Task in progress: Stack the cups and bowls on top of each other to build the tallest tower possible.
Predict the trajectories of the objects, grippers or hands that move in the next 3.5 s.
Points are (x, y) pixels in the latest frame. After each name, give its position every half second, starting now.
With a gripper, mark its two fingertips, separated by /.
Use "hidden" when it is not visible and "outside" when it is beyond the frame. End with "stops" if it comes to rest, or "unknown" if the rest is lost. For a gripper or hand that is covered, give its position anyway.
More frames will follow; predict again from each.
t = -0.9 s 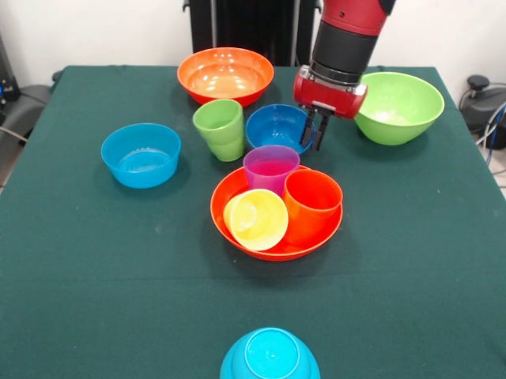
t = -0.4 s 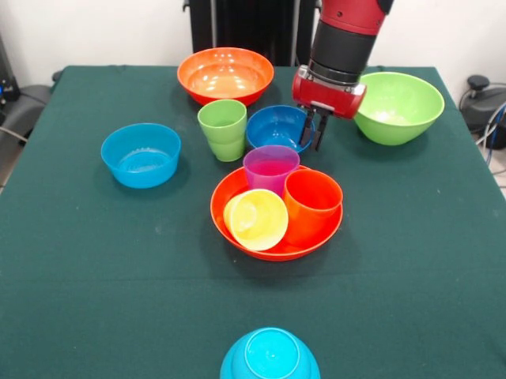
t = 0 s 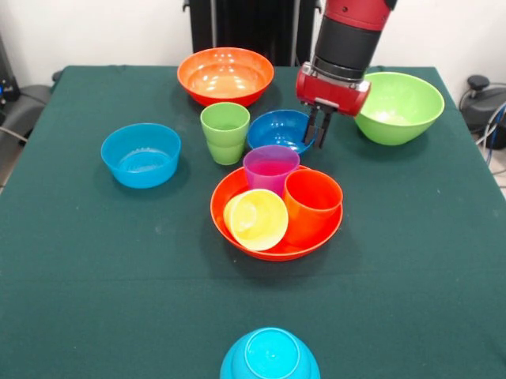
dark blue bowl: (281, 136) (295, 134) (289, 111) (286, 80) (280, 52) (251, 47) (227, 59) (240, 80)
gripper: (315, 146)/(315, 146) (330, 135)/(330, 135) (321, 112)/(321, 112) (325, 78)/(325, 78) (322, 48)/(322, 48) (293, 34)/(293, 34) (279, 46)/(279, 46) (325, 88)/(325, 88)

